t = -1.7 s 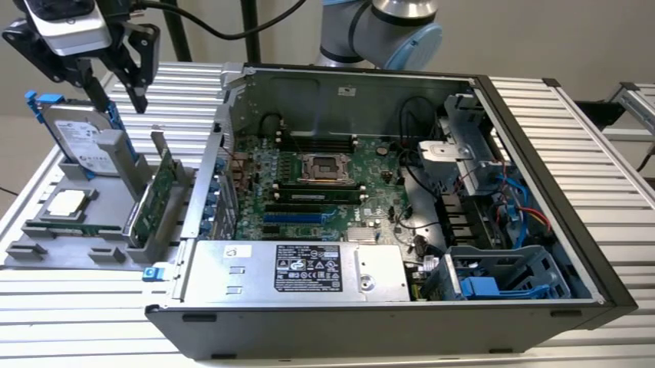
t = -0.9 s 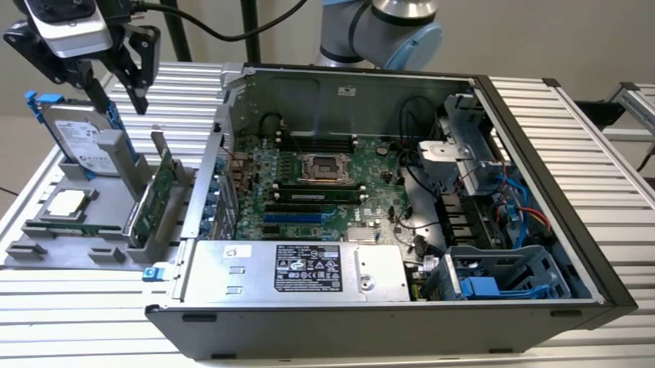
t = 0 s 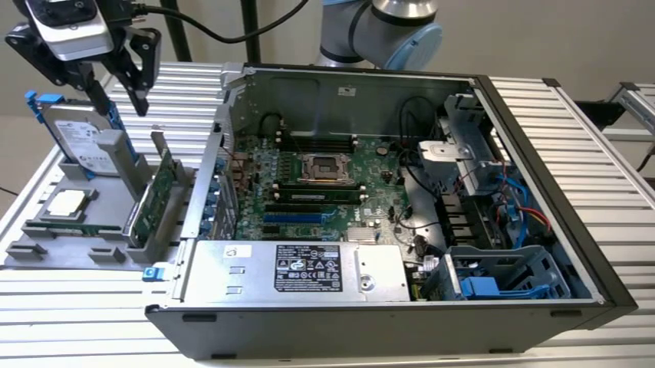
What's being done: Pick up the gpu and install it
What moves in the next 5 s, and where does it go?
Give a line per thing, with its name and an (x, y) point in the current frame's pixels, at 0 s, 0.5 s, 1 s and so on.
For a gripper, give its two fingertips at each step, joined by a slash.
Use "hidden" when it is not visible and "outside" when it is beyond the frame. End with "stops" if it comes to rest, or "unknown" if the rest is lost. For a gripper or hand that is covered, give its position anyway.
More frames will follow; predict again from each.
gripper: (160, 106)/(85, 105) (160, 107)/(86, 106) (161, 108)/(87, 107) (161, 110)/(87, 109) (160, 115)/(87, 112) (159, 119)/(87, 115) (159, 121)/(86, 117) (159, 121)/(86, 117) (158, 123)/(85, 119) stops

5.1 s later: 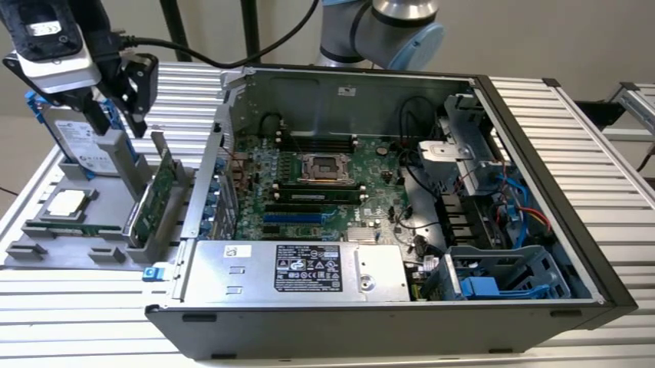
gripper: (157, 128)/(84, 124) (158, 130)/(84, 125) (158, 131)/(85, 127) (158, 133)/(85, 128) (159, 134)/(86, 130) (159, 136)/(87, 131) (159, 137)/(88, 133) (160, 138)/(88, 134) (160, 139)/(89, 135) (163, 145)/(92, 140) (163, 146)/(93, 142)

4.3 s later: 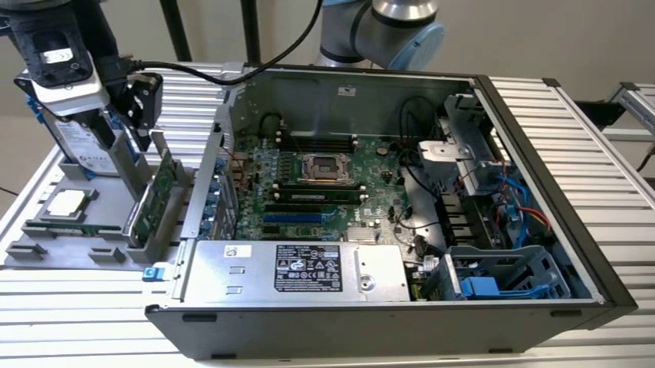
gripper: (162, 142)/(91, 138) (163, 146)/(93, 141) (163, 147)/(93, 142) (164, 148)/(94, 144) (164, 149)/(95, 145) (165, 151)/(96, 147) (165, 153)/(97, 148) (166, 154)/(98, 150) stops

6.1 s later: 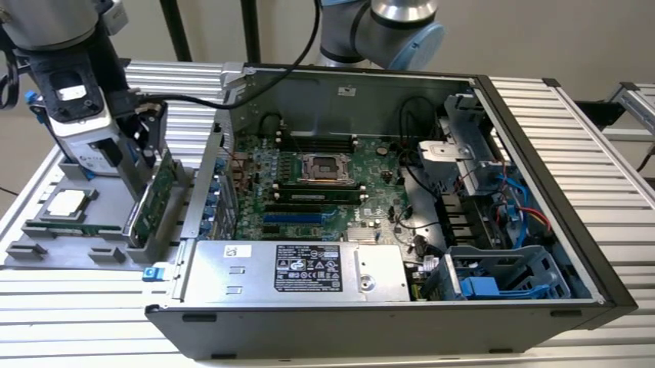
gripper: (166, 161)/(99, 157) (167, 164)/(100, 159) (167, 166)/(102, 161) (168, 167)/(103, 163) (169, 169)/(104, 165) (170, 171)/(105, 166) (169, 173)/(105, 168) (169, 174)/(105, 170) (169, 176)/(106, 172) stops

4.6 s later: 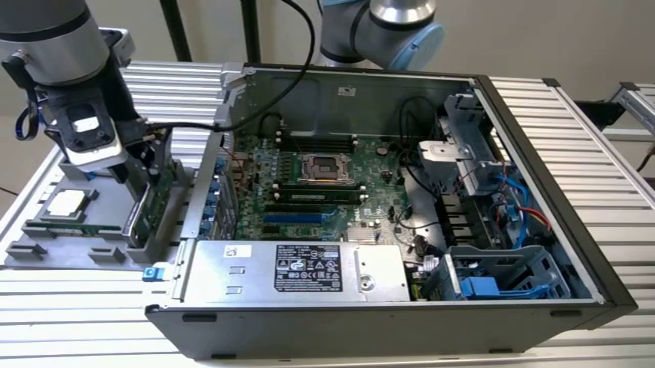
gripper: (170, 178)/(107, 174) (171, 180)/(108, 176) (171, 182)/(109, 178) (171, 184)/(110, 179) (172, 185)/(110, 181) (172, 187)/(111, 183) (173, 189)/(112, 185) (174, 190)/(113, 186) stops

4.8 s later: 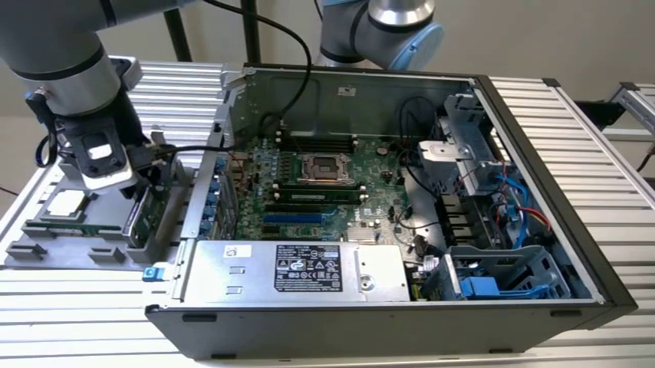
gripper: (175, 194)/(115, 190) (175, 195)/(116, 191) (175, 196)/(116, 192) (175, 196)/(116, 192) (149, 199)/(149, 199) (149, 199)/(149, 199) (149, 199)/(149, 199) (149, 199)/(149, 199) (148, 198)/(148, 198) (147, 196)/(147, 196) (146, 193)/(146, 193)

